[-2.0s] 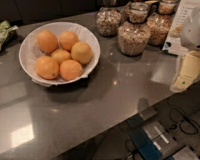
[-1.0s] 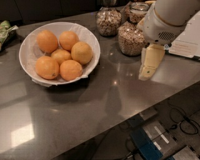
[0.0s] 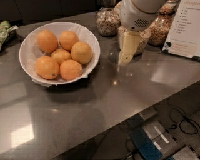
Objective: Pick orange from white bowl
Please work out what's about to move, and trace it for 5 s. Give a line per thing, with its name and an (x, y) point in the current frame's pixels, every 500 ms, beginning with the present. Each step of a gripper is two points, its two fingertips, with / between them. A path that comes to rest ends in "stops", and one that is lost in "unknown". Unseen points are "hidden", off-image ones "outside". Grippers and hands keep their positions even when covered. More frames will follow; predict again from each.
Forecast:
robot gripper: (123, 63)/(115, 11) (110, 57)/(106, 8) (98, 50)/(96, 4) (89, 47)/(88, 4) (86, 47)/(86, 5) (67, 50)/(68, 5) (57, 52)/(62, 8) (53, 54)/(59, 12) (49, 56)/(56, 16) (49, 56)/(56, 17) (48, 56)/(57, 18)

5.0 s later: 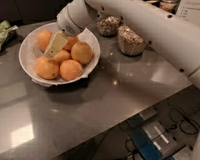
robot gripper: (48, 56)/(57, 18) (47, 54)/(55, 21) (47, 52)/(53, 23) (46, 51)/(52, 23) (46, 51)/(52, 24) (44, 51)/(50, 25) (42, 51)/(49, 26) (42, 51)/(48, 27) (42, 50)/(48, 28) (41, 50)/(47, 29) (41, 50)/(47, 30)

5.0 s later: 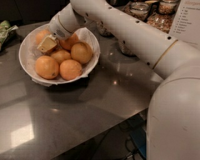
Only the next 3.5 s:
orange: (46, 41) (46, 41) (46, 41) (49, 39) (53, 38) (55, 36) (55, 31) (55, 36)
robot gripper: (41, 50)/(47, 30) (41, 50)/(47, 30) (41, 50)/(47, 30) (44, 48)/(50, 27) (47, 47)/(52, 25) (49, 44)/(53, 23) (49, 39)/(52, 18) (51, 45)/(52, 22)

